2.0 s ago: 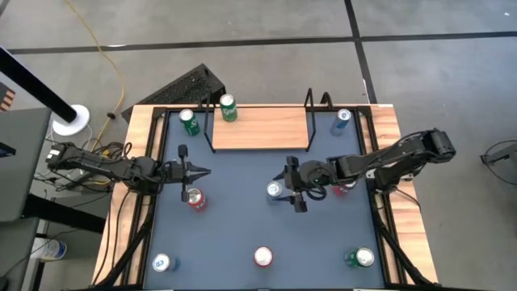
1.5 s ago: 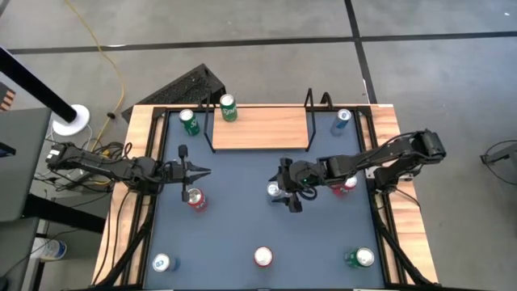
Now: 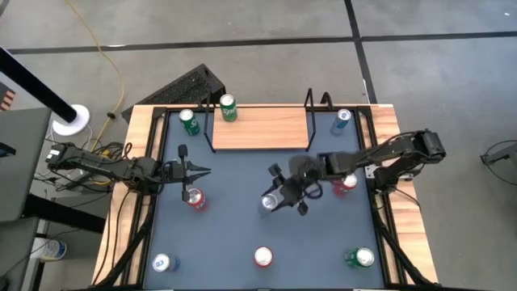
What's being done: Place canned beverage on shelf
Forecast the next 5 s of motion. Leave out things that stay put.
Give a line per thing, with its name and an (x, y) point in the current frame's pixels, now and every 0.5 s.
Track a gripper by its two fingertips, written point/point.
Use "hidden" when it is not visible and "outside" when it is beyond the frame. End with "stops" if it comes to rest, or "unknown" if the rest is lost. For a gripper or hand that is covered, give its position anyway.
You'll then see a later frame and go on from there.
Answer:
blue and silver can: (267, 205) (265, 180) (263, 154) (262, 125) (255, 109) (257, 109) (258, 107) (254, 108) stops
robot's right gripper: (270, 206)/(264, 197) (276, 196)/(269, 187) (262, 150)/(267, 141) (265, 119)/(271, 111) (253, 99)/(260, 92) (250, 100)/(257, 94) (253, 98)/(260, 91) (250, 101)/(257, 95) (250, 105)/(257, 98) stops

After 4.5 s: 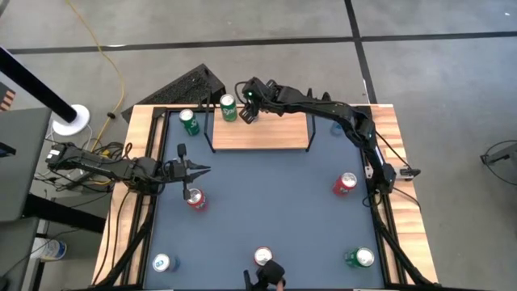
blue and silver can: (254, 111) (254, 112) (252, 111) (251, 110) (251, 110) (250, 109) (250, 110) (250, 110) (249, 109) (248, 114) (245, 137)

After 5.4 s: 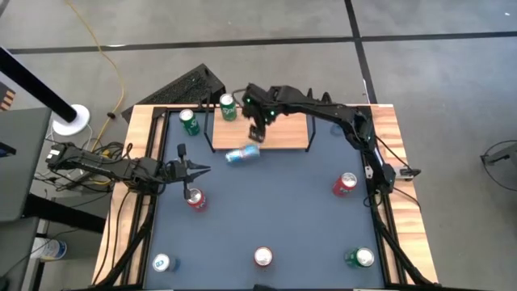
blue and silver can: (242, 154) (243, 186) (243, 218) (243, 231) (244, 231) (244, 231) (247, 228) (250, 226) (252, 223) (257, 205) (265, 183)
robot's right gripper: (252, 135)/(256, 123) (264, 189)/(262, 175) (258, 228)/(253, 213) (256, 234)/(250, 220) (259, 230)/(254, 217) (258, 226)/(253, 216) (262, 223)/(258, 215) (265, 221)/(261, 212) (266, 218)/(262, 210) (272, 196)/(267, 188) (272, 178)/(264, 175)

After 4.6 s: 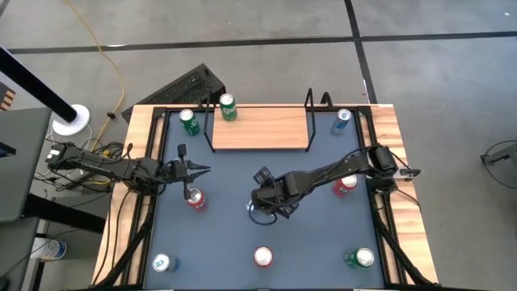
blue and silver can: (258, 200) (267, 179) (267, 167) (266, 159) (265, 139) (266, 123) (261, 124) (259, 125) (258, 128) stops
robot's right gripper: (272, 193)/(266, 187) (272, 173)/(264, 170) (271, 162)/(262, 161) (271, 152)/(262, 152) (271, 131)/(263, 130) (269, 118)/(260, 117) (265, 118)/(257, 118) (264, 121)/(254, 121) (262, 124)/(252, 123) stops

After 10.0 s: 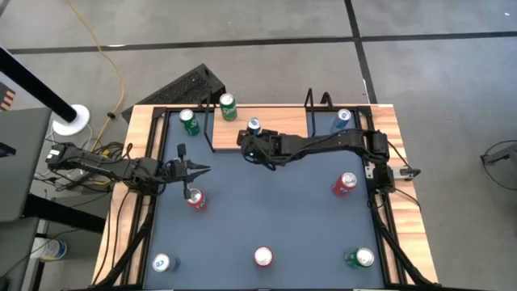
robot's right gripper: (262, 130)/(248, 128) (261, 133)/(248, 130) (274, 136)/(270, 122) (258, 129)/(262, 115) (252, 134)/(250, 120) (251, 128)/(250, 113) (248, 128)/(248, 113) (249, 128)/(249, 113) (255, 134)/(253, 120) (262, 128)/(258, 114) (263, 130)/(260, 116)

